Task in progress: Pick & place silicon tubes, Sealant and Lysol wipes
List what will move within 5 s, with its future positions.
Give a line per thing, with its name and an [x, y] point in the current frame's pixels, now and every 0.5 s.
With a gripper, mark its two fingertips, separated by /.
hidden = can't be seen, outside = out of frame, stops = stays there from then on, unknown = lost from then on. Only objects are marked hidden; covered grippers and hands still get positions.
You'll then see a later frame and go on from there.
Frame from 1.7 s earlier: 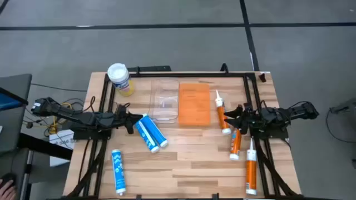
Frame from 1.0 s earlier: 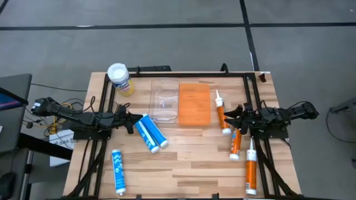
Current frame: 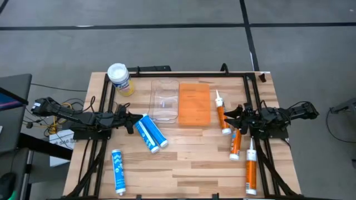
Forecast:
robot's right gripper: [224, 120]/[224, 114] [224, 120]/[224, 114] [224, 119]/[224, 113] [224, 119]/[224, 113] [232, 116]/[229, 108] [232, 115]/[233, 109] [233, 114]/[237, 110] [231, 114]/[234, 110] [225, 113]/[231, 109] [220, 109]/[228, 106] [220, 112]/[227, 108]

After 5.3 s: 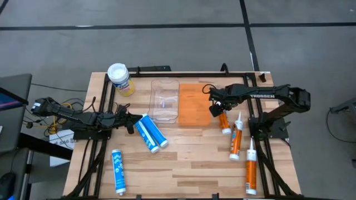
robot's right gripper: [219, 111]/[227, 107] [219, 112]/[226, 108] [219, 112]/[226, 108] [219, 112]/[226, 108] [218, 111]/[225, 107] [220, 110]/[228, 108] [219, 114]/[227, 112] [221, 120]/[229, 118] [220, 123]/[228, 120] [221, 121]/[228, 119] [224, 119]/[231, 118]

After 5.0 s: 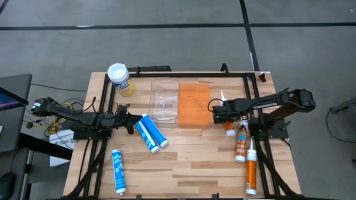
orange sealant tube with white nozzle: [227, 115] [226, 100] [213, 95] [197, 93] [190, 92] [189, 97] [188, 98] [188, 99] [187, 100] [186, 101] [185, 102]
robot's right gripper: [224, 119]/[231, 118] [225, 106]/[231, 106] [202, 94]/[208, 94] [188, 94]/[194, 96] [186, 96]/[192, 97] [185, 101]/[191, 102] [184, 103]/[190, 103] [183, 103]/[190, 103] [183, 102]/[190, 103] [181, 102]/[189, 103] [180, 102]/[188, 102]

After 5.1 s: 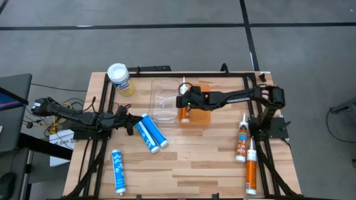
orange sealant tube with white nozzle: [242, 140] [242, 140] [242, 140] [242, 140] [242, 140] [241, 140] [239, 139] [238, 138] [235, 137] [228, 129] [220, 121]
robot's right gripper: [181, 100]/[189, 100] [209, 110]/[218, 108] [237, 135]/[248, 133] [241, 144]/[253, 143] [237, 141]/[247, 142] [236, 141]/[246, 143] [233, 141]/[242, 143] [233, 141]/[241, 143] [231, 139]/[238, 141] [225, 137]/[232, 138] [214, 124]/[221, 125]

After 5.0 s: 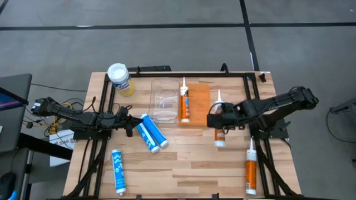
orange sealant tube with white nozzle: [220, 121] [208, 101] [198, 95] [194, 98] [194, 98] [194, 99] [193, 100] [192, 101] stops
robot's right gripper: [214, 124]/[221, 125] [203, 101]/[209, 102] [193, 97]/[200, 97] [189, 102]/[196, 102] [190, 102]/[196, 102] [189, 103]/[196, 102] [187, 103]/[194, 103] [187, 104]/[194, 103] [186, 106]/[194, 105] [185, 106]/[195, 105] [208, 113]/[219, 111]

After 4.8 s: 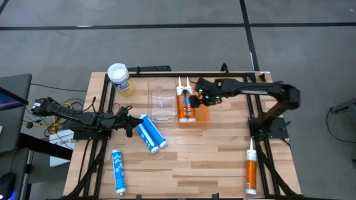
orange sealant tube with white nozzle: [251, 169] [251, 169] [251, 169] [251, 169] [251, 169] [249, 169] [240, 164] [231, 159] [227, 156] [226, 155] [224, 155]
robot's right gripper: [193, 106]/[203, 104] [227, 131]/[239, 132] [244, 166]/[258, 167] [240, 175]/[254, 175] [243, 183]/[256, 183] [241, 184]/[254, 183] [229, 177]/[241, 176] [220, 170]/[232, 168] [220, 160]/[232, 160] [219, 155]/[231, 156] [217, 157]/[228, 155]

